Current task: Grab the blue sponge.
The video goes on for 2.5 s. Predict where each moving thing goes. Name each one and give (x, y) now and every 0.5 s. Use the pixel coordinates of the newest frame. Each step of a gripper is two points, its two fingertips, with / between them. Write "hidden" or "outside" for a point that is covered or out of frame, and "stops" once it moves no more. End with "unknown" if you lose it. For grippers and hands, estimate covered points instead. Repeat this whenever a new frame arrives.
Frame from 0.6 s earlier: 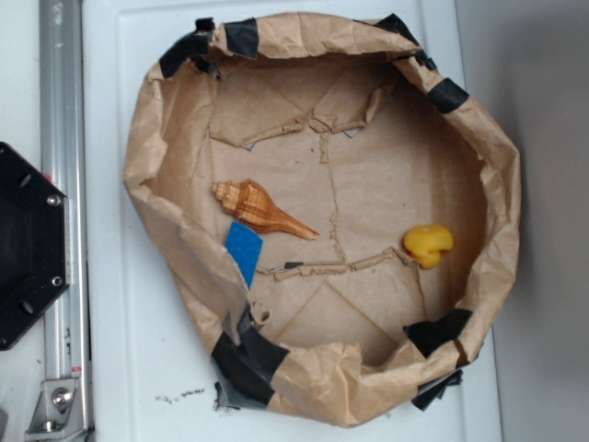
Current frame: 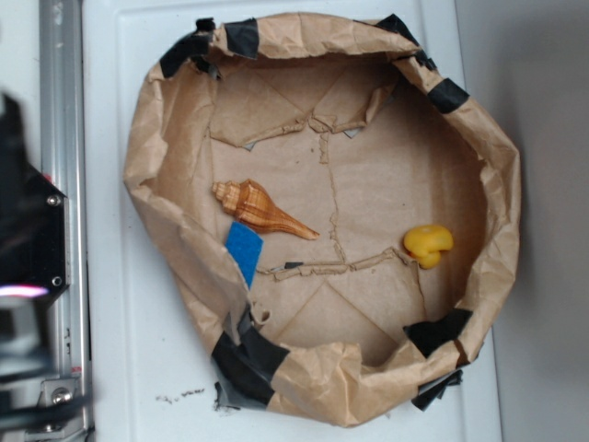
black robot gripper: outside (245, 163)/(300, 127) (248, 195)/(304, 163) (224, 222)/(283, 198) (206, 225)/(262, 201) (233, 238)/(286, 204)

